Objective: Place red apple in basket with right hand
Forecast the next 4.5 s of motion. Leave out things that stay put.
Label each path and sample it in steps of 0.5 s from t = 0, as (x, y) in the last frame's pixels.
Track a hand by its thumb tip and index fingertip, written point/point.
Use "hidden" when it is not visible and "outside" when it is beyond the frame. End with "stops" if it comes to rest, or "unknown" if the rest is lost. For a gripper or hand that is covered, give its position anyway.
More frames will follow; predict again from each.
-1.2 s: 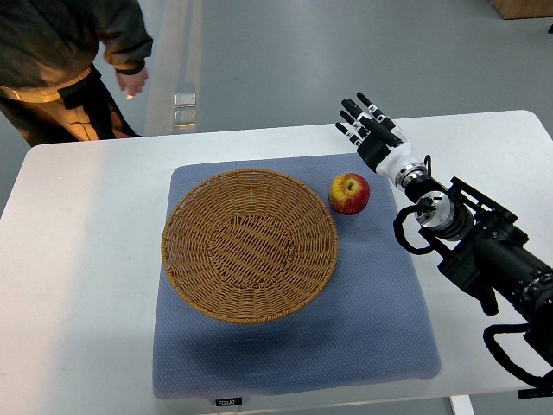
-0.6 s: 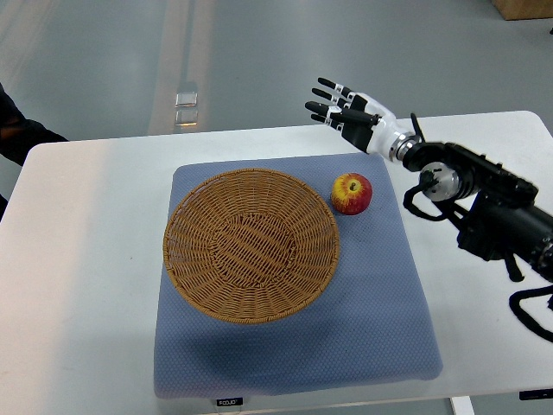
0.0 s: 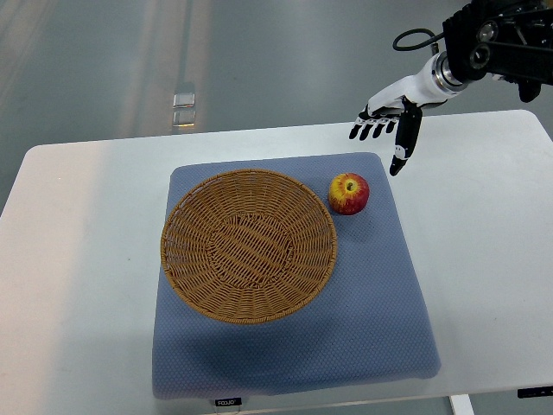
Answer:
red apple: (349, 194) (349, 194) (349, 194) (349, 192) (339, 193) (283, 202) (227, 211) (232, 218) (249, 225) (254, 227)
black and white robot hand: (393, 174)/(352, 137) (368, 186)/(333, 147) (364, 205)/(332, 166) (361, 209)/(334, 171) (348, 211)/(325, 174) (296, 221)/(268, 182) (244, 230)/(210, 190) (249, 236)/(215, 198) (265, 242)/(233, 207) (269, 245)/(233, 209)

